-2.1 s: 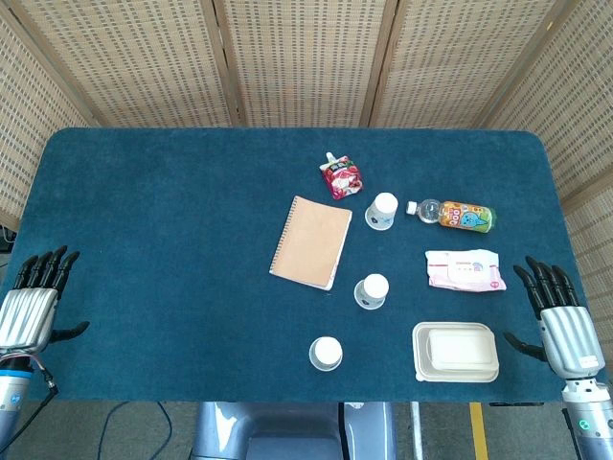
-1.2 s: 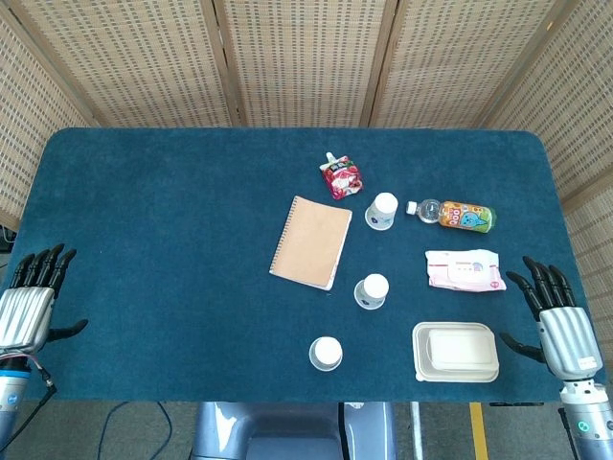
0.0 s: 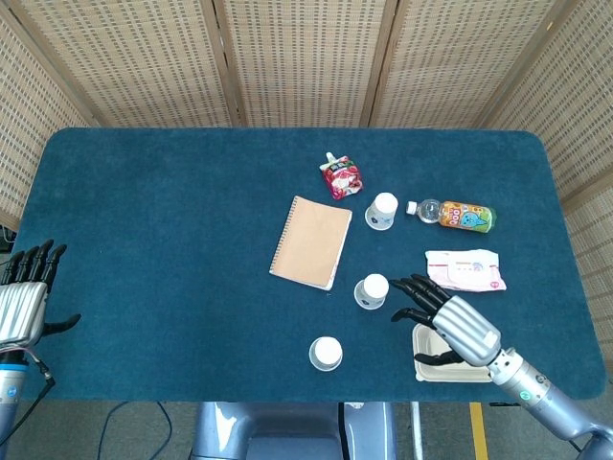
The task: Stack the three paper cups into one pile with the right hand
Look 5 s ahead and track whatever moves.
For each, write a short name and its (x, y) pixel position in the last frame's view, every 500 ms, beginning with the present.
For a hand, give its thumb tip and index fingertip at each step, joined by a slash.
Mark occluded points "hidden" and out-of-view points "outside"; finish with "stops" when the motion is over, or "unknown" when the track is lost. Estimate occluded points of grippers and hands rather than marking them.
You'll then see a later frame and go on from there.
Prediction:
white paper cup: (326, 354) (326, 354) (326, 354) (326, 354) (326, 354) (326, 354) (326, 354) (330, 351) (346, 324) (368, 291) (373, 287)
right robot hand: (416, 356)/(392, 320) (389, 371)/(364, 338) (362, 370)/(337, 337) (348, 367)/(324, 336) (341, 365)/(317, 334) (338, 365)/(316, 333) (337, 367)/(318, 337) (341, 365)/(325, 336) (357, 339)/(344, 309) (376, 306)/(368, 274) (385, 301)/(374, 264)

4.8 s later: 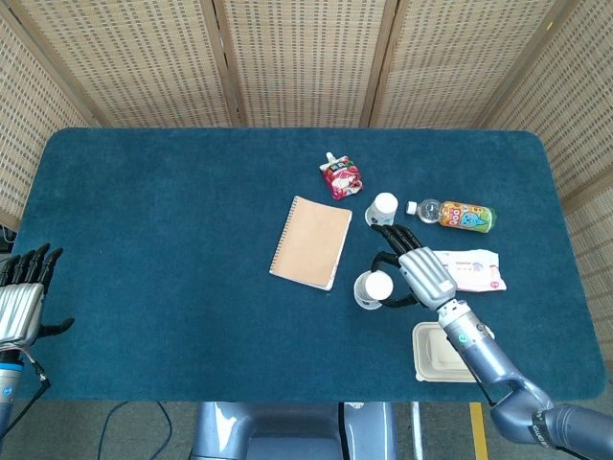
white paper cup: (381, 212) (381, 212) (381, 212) (381, 212) (381, 212) (381, 212) (382, 216) (381, 210) (389, 218) (412, 256) (398, 287)
left robot hand: (74, 319)/(61, 249) (76, 319)/(65, 249) (78, 316)/(68, 246) (76, 313)/(64, 243) (75, 310)/(63, 241) (76, 310)/(65, 241) (78, 310)/(67, 241) (81, 311)/(71, 243) (84, 314)/(76, 245) (91, 321)/(86, 251) (95, 324)/(91, 254)
right robot hand: (382, 302)/(374, 269) (389, 300)/(376, 256) (399, 274)/(385, 228) (401, 240)/(388, 197) (395, 224)/(383, 184) (393, 224)/(383, 189) (392, 225)/(384, 195) (393, 219)/(385, 190) (401, 228)/(393, 198) (427, 269)/(419, 237) (412, 299)/(402, 267)

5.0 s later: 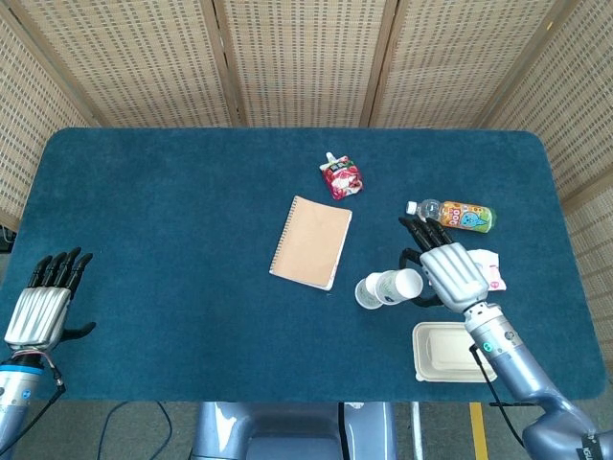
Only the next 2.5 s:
white paper cup: (398, 287) (390, 286) (380, 285) (375, 285) (372, 288) (371, 289)
right robot hand: (412, 299)/(402, 267) (404, 297)/(394, 266) (393, 296)/(384, 265) (388, 297)/(378, 264) (411, 303)/(400, 258) (429, 308)/(418, 254)

